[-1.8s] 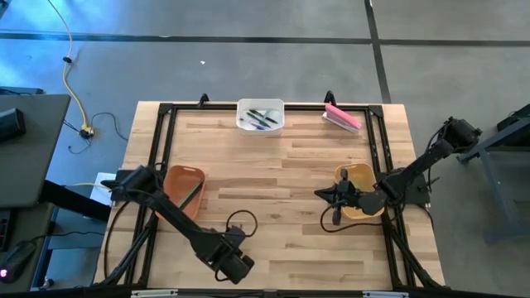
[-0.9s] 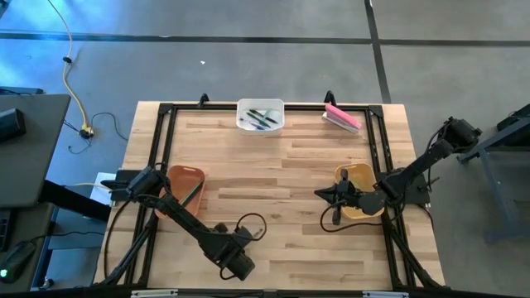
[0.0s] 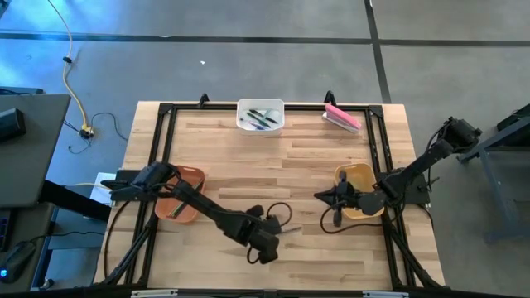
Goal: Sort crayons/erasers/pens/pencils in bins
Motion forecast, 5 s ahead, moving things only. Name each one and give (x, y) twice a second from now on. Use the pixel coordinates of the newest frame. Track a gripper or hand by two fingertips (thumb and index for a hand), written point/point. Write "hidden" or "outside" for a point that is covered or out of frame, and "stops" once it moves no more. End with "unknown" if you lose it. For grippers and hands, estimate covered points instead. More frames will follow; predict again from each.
robot's left gripper: (272, 235)/(272, 235) (277, 234)/(277, 234) (270, 246)/(270, 246) (263, 243)/(263, 243) (267, 240)/(267, 242) (267, 233)/(266, 241) (267, 226)/(267, 233) (265, 231)/(265, 234) (261, 227)/(261, 228) (237, 218)/(237, 218) (199, 197)/(199, 198)
robot's right gripper: (314, 195)/(314, 195) (309, 211)/(309, 209) (303, 230)/(303, 223) (299, 227)/(299, 225) (297, 229)/(297, 228) (294, 229)/(294, 229) (290, 232)/(290, 232) (288, 232)/(288, 232) (291, 233)/(291, 228) (303, 220)/(303, 217) (299, 215)/(299, 215)

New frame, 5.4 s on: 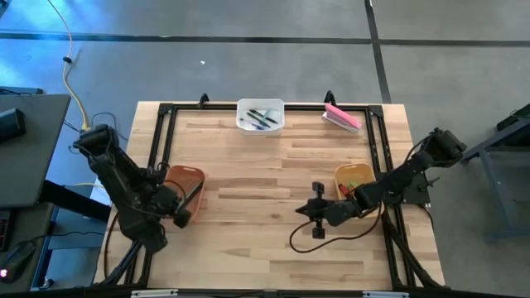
robot's left gripper: (180, 197)/(180, 197) (182, 194)/(182, 194) (187, 198)/(187, 198) (184, 196)/(186, 197) (183, 197)/(187, 199) (188, 193)/(190, 195) (221, 188)/(221, 188) (216, 170)/(216, 170) (208, 160)/(208, 160) (233, 162)/(233, 162) (226, 160)/(226, 160)
robot's right gripper: (296, 211)/(296, 211) (295, 209)/(295, 209) (295, 209)/(295, 209) (295, 210)/(295, 210) (294, 210)/(294, 210) (298, 209)/(298, 209) (291, 195)/(291, 195) (291, 189)/(291, 189) (291, 187)/(291, 187) (304, 163)/(304, 163) (324, 155)/(324, 155)

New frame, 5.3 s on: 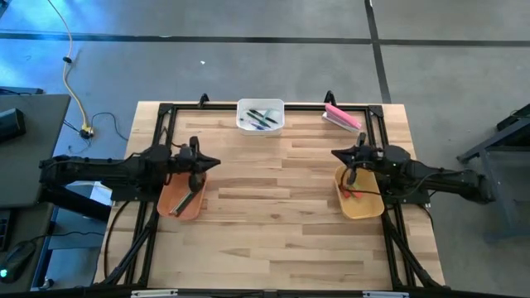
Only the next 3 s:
human hand: outside outside outside outside outside (0, 276)/(12, 264) (0, 265)/(13, 254)
robot's left gripper: (221, 162)/(221, 162) (212, 159)/(212, 159) stops

